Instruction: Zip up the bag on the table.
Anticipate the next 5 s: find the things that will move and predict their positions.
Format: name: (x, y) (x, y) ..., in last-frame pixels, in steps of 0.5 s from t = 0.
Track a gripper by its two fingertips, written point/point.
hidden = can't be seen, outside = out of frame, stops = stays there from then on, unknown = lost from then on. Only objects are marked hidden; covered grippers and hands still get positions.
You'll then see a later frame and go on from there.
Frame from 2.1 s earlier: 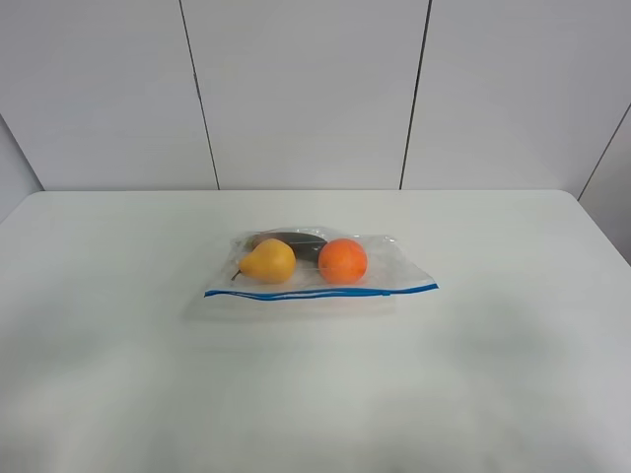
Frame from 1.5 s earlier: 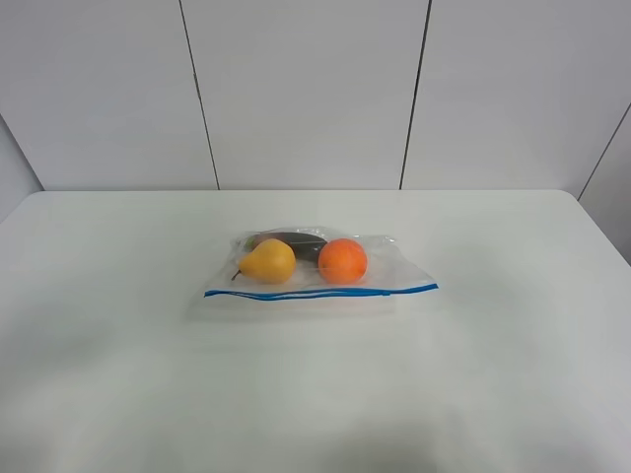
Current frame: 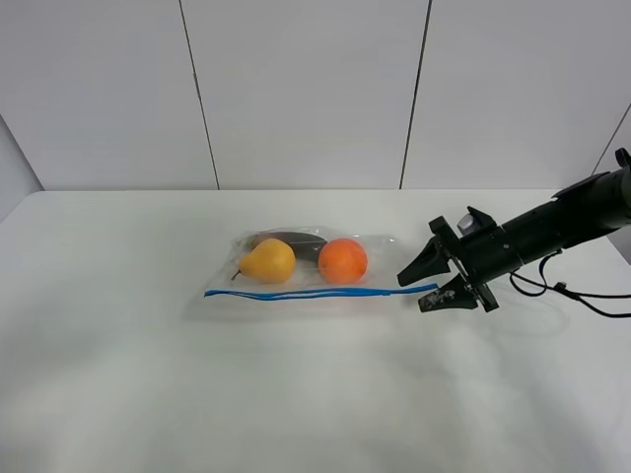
clear zip bag with blue zipper and fruit inside: (318, 265) (317, 265) (316, 265) (314, 264) (298, 256) (282, 247) stops
left gripper: outside outside outside outside outside outside outside outside outside (250, 216)/(214, 159) (340, 261)/(314, 211)
right gripper: (399, 283)/(420, 307) (404, 283)/(418, 300) (408, 284)/(415, 294) (407, 282)/(411, 288) (385, 258)/(389, 264) (363, 239)/(367, 245) stops

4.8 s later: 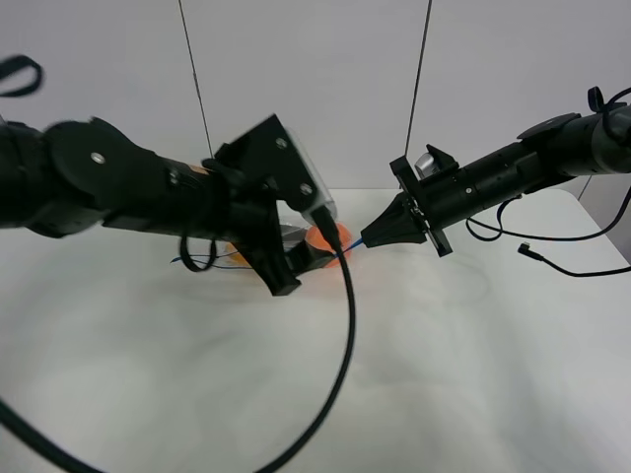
clear zip bag with blue zipper and fruit inside: (280, 245) (280, 245) (280, 245) (280, 245) (280, 245) (281, 242) (282, 238) stops
left gripper: (335, 256)/(308, 202) (344, 265)/(322, 220) (346, 263)/(334, 242) (341, 256)/(339, 251) (340, 255)/(339, 252) (317, 241)/(316, 238) (278, 228)/(277, 225) (231, 215)/(230, 212) (193, 208)/(192, 206) (176, 219)/(170, 223) (159, 230)/(147, 241)

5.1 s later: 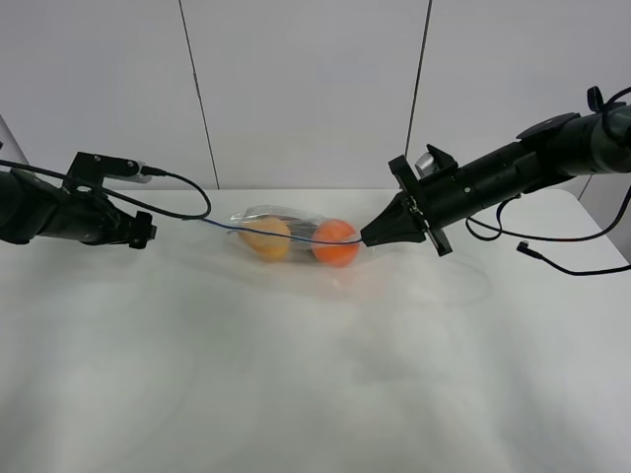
clear zip bag with blue zipper and fruit inside: (286, 236) (286, 236) (286, 237) (286, 237) (286, 237) (287, 238) (296, 241) (303, 244) stops
left gripper: (156, 232)/(144, 243) (163, 267)/(119, 276) (143, 272)/(78, 277) (95, 303)/(18, 303) outside outside outside outside outside outside outside
right gripper: (361, 237)/(365, 243) (361, 237)/(365, 243) (361, 237)/(365, 243) (361, 237)/(365, 243) (361, 237)/(365, 243) (362, 239)/(365, 245) (363, 238)/(387, 257) (412, 249)/(463, 262) (481, 260)/(547, 254) (527, 299)/(595, 296) (566, 350)/(629, 350)

